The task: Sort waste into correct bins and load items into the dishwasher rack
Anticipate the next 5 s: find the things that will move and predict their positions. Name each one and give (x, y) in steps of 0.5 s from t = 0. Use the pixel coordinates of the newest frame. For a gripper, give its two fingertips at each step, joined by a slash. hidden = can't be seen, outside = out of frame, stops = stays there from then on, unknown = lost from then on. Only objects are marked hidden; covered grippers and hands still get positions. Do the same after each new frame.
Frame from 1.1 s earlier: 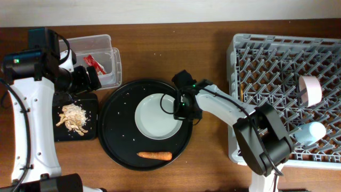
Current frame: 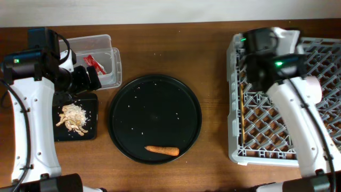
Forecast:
orange carrot: (163, 151) (163, 151) (163, 151) (163, 151) (163, 150) (163, 147) (149, 141) (81, 123) (57, 127) (57, 134) (57, 134)
robot's left gripper: (73, 97)/(101, 85) (73, 96)/(101, 84) (73, 95)/(101, 84) (135, 123)/(159, 111) (159, 157)/(178, 139) (161, 150)/(166, 145) (160, 137)/(163, 134) (83, 115)/(86, 112) (55, 132)/(57, 128) (44, 120)/(53, 105) (102, 128)/(129, 125)
robot's right gripper: (301, 65)/(301, 65) (290, 72)/(290, 72) (245, 77)/(260, 77) (274, 97)/(295, 107) (272, 97)/(293, 107) (273, 97)/(293, 107) (273, 97)/(293, 107) (272, 97)/(293, 107) (272, 97)/(293, 107) (269, 92)/(293, 105) (239, 100)/(265, 105)

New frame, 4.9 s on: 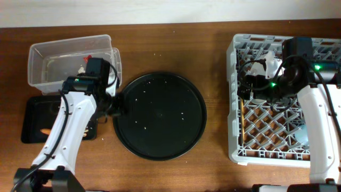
robot's left gripper: (105, 115)/(131, 112) (97, 122)/(125, 120) (94, 130)/(123, 130) (94, 131)/(123, 130) (94, 131)/(123, 131) (94, 131)/(123, 131) (92, 128)/(121, 128) (96, 120)/(125, 124) stops
robot's right gripper: (238, 94)/(264, 98) (240, 120)/(266, 123) (244, 127)/(272, 129) (242, 118)/(271, 114) (237, 119)/(264, 115) stops

